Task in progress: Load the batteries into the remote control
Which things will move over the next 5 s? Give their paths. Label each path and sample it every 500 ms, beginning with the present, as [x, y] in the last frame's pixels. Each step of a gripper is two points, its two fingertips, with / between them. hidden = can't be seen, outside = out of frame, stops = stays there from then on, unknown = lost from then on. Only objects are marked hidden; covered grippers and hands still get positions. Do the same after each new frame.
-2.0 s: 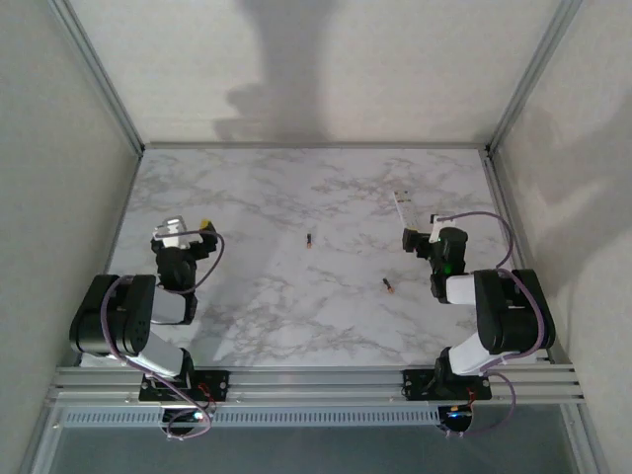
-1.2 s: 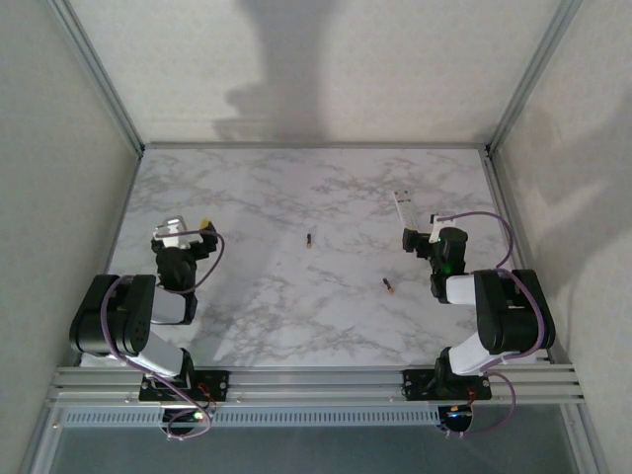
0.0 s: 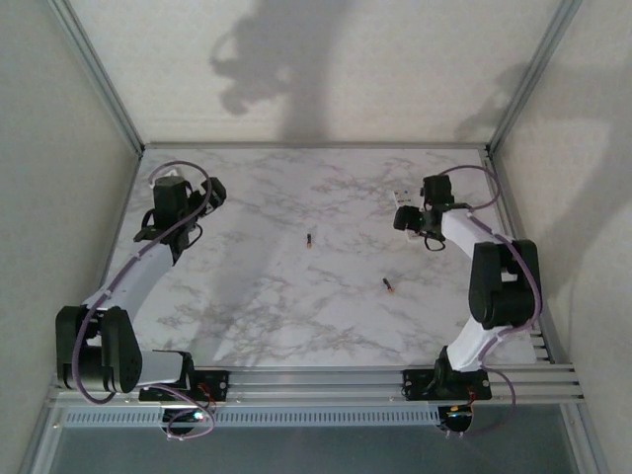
white remote control: [408, 215] [408, 215] [408, 215] [394, 207] [381, 199] [350, 197] [325, 177] [311, 162] [306, 159] [306, 158] [307, 167]
robot's left gripper: [187, 204]/[214, 186] [189, 207]/[217, 190] [189, 207]/[217, 190] [190, 208]/[218, 191] [216, 204]/[239, 186] [246, 184]/[262, 168] [281, 178]/[287, 162] [306, 171]/[305, 156] [311, 162]/[309, 150] [314, 159]/[313, 152] [310, 169]/[314, 161]
robot's right gripper: [401, 222]/[428, 229] [399, 221]/[421, 225] [399, 227]/[418, 229] [396, 232]/[412, 234] [377, 213]/[391, 218] [336, 212]/[348, 217] [321, 197]/[327, 204] [306, 176]/[309, 184] [304, 176]/[306, 184] [302, 175]/[304, 183] [321, 178]/[334, 194]

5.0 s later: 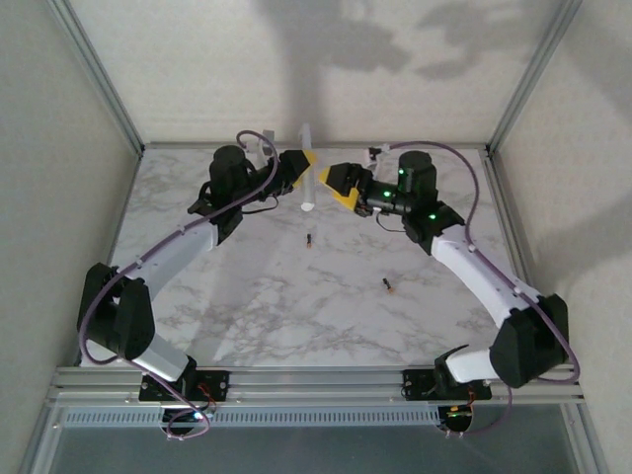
white remote control: [307, 167] [316, 220] [331, 251] stops
black and copper battery: [309, 240] [309, 240] hidden hidden hidden hidden hidden [309, 240] [309, 240] [303, 246] [293, 256]
white battery cover: [308, 191] [318, 238] [331, 265] [333, 268] [333, 268] [332, 268] [332, 268] [332, 268] hidden hidden hidden
robot's left gripper: [310, 168]/[314, 160] [315, 218]/[327, 212] [325, 247]/[339, 245] [323, 252]/[337, 250] [322, 253]/[338, 251] [321, 253]/[339, 251] [321, 253]/[340, 250] [298, 230]/[330, 218] [240, 214]/[269, 193] [227, 222]/[255, 201] [228, 221]/[256, 200]
robot's right gripper: [320, 178]/[333, 194] [360, 201]/[384, 214] [376, 221]/[403, 233] [382, 227]/[409, 240] [383, 230]/[411, 243] [383, 231]/[411, 244] [383, 231]/[410, 244] [363, 251]/[392, 259] [325, 267]/[356, 264] [321, 278]/[349, 270] [340, 271]/[368, 265]

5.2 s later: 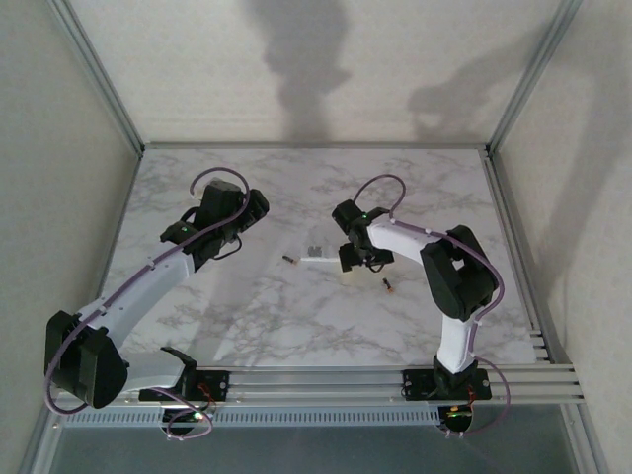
black and copper battery: [289, 260] [261, 298] hidden [242, 330] stops
robot's left gripper: [229, 222]/[257, 201] [239, 244]/[260, 229] [234, 327]/[247, 314] [234, 329]/[246, 315] [234, 327]/[250, 311] [238, 280]/[267, 261] [247, 257]/[277, 241] stops
robot's right gripper: [352, 265]/[380, 260] [352, 261]/[380, 256] [348, 249]/[377, 245] [351, 251]/[381, 247] [352, 252]/[381, 249] [348, 250]/[374, 250] [342, 244]/[367, 244] [340, 248]/[364, 245] stops

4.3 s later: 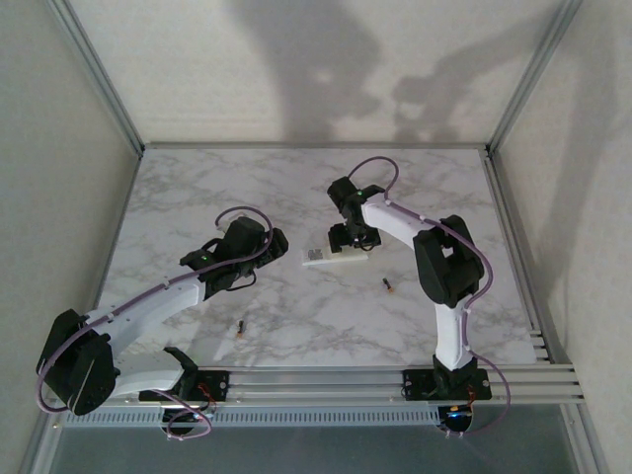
white battery cover: [353, 252] [353, 252] [353, 252] [353, 252] [353, 252] [353, 252] [349, 256] [345, 266] stops
robot's left gripper: [248, 255]/[278, 239] [248, 255]/[277, 239] [254, 256]/[283, 240] [260, 260]/[289, 245] stops
robot's right gripper: [340, 249]/[366, 245] [340, 250]/[366, 246] [341, 250]/[365, 246] [336, 245]/[360, 244] [338, 243]/[364, 241] [334, 237]/[363, 239] [330, 249]/[358, 253] [328, 263]/[353, 261] [330, 254]/[347, 248] [332, 258]/[345, 253] [335, 257]/[344, 253]

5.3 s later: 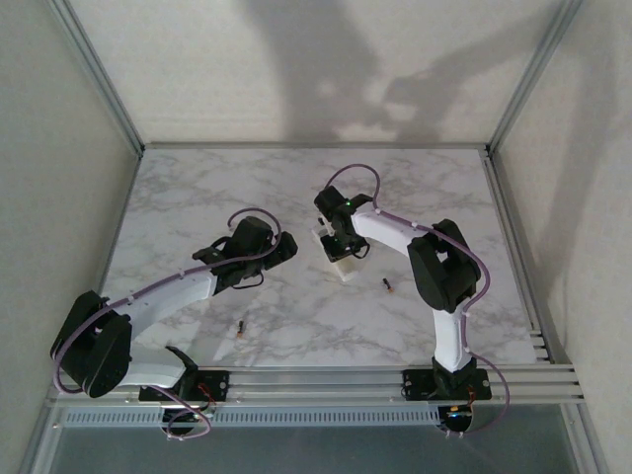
white battery cover: [345, 264] [350, 255] [357, 254] [365, 254] [372, 254] [372, 254] [372, 254] [372, 254] hidden hidden hidden
robot's left gripper: [259, 260]/[289, 244] [259, 260]/[288, 245] [259, 260]/[288, 245] [257, 261]/[286, 246] [242, 281]/[269, 269] [234, 309]/[254, 300] [235, 326]/[248, 320] [239, 330]/[246, 327] [242, 328]/[243, 328] [256, 314]/[257, 314] [256, 300]/[257, 300]
robot's right gripper: [335, 256]/[344, 253] [341, 245]/[350, 241] [363, 242]/[373, 240] [361, 248]/[375, 245] [348, 233]/[376, 232] [340, 240]/[372, 239] [340, 244]/[373, 243] [340, 244]/[372, 244] [336, 250]/[367, 251] [325, 264]/[355, 264] [312, 269]/[341, 269]

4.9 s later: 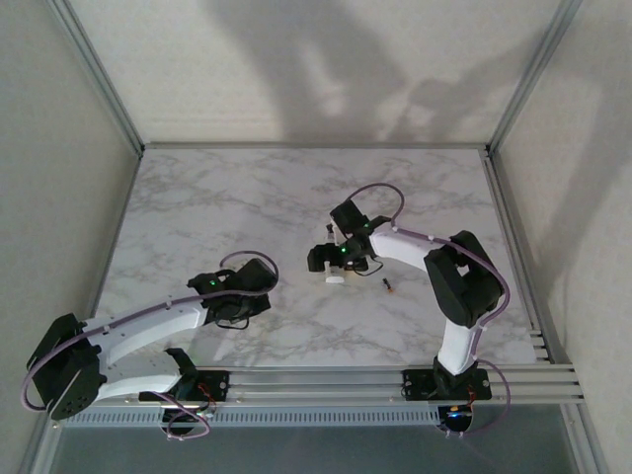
robot's left gripper: [256, 301]/[257, 301] [261, 293]/[262, 293] [291, 273]/[292, 273] [322, 266]/[323, 266] [326, 267]/[326, 267] [327, 267]/[329, 267] [325, 268]/[332, 269] [323, 265]/[333, 267] [316, 239]/[328, 238] [282, 243]/[313, 235] [264, 247]/[295, 235]
robot's right gripper: [314, 268]/[343, 268] [309, 268]/[339, 268] [343, 248]/[375, 253] [363, 255]/[394, 263] [367, 255]/[398, 264] [368, 258]/[399, 267] [368, 259]/[400, 268] [367, 260]/[398, 269] [365, 261]/[396, 269] [360, 265]/[394, 270] [352, 266]/[386, 260]

